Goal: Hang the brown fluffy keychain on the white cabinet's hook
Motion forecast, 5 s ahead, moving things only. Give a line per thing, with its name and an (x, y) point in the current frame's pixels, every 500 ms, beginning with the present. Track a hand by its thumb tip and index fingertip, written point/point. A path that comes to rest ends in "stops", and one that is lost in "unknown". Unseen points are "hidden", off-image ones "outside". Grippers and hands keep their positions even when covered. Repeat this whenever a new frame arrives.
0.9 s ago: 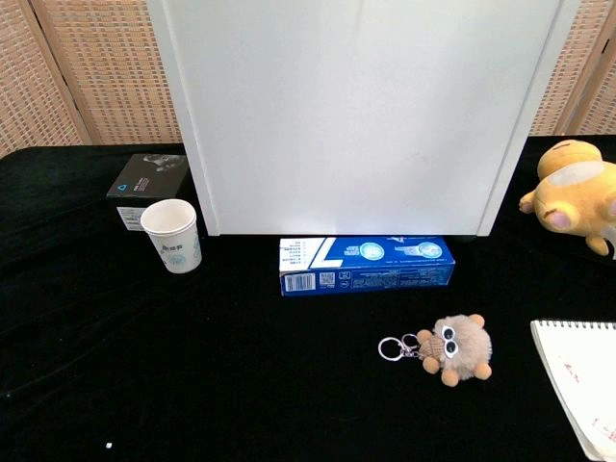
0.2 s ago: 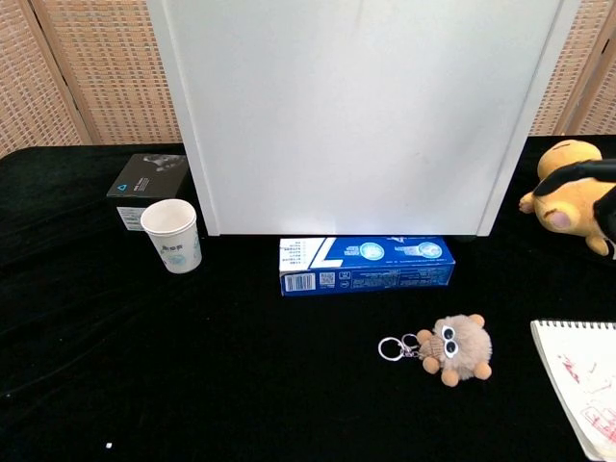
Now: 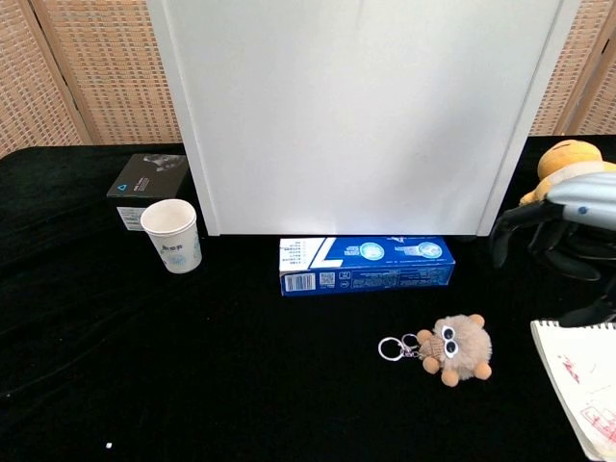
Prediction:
brown fluffy keychain: (450, 349) (450, 349) (450, 349) (450, 349) (450, 349) (450, 349) (450, 349) (450, 349) (446, 349) (422, 344) (389, 315)
five-fingered robot hand: (561, 321)/(498, 266) (426, 339)/(400, 317) (393, 337)/(378, 322) (382, 340)/(375, 332) (374, 346)/(369, 338) (380, 348)/(373, 342) (382, 350)/(378, 345) (378, 346)/(378, 342) (376, 341)/(377, 337) (364, 315)/(366, 312) (376, 249)/(375, 244)

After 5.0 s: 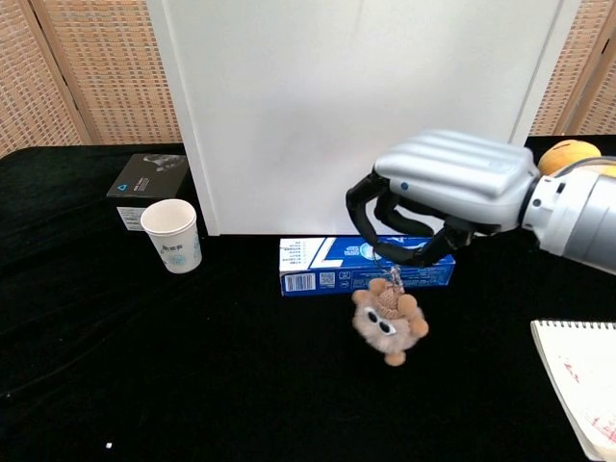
brown fluffy keychain: (389, 315) (412, 226) (433, 108) (419, 67) (381, 60) (375, 57) (373, 56) (374, 59) (370, 72) (364, 84) (362, 84)
five-fingered robot hand: (376, 249)/(375, 244) (413, 142)/(411, 136) (431, 4)/(429, 0) outside outside outside outside outside outside outside (583, 18)/(577, 0)

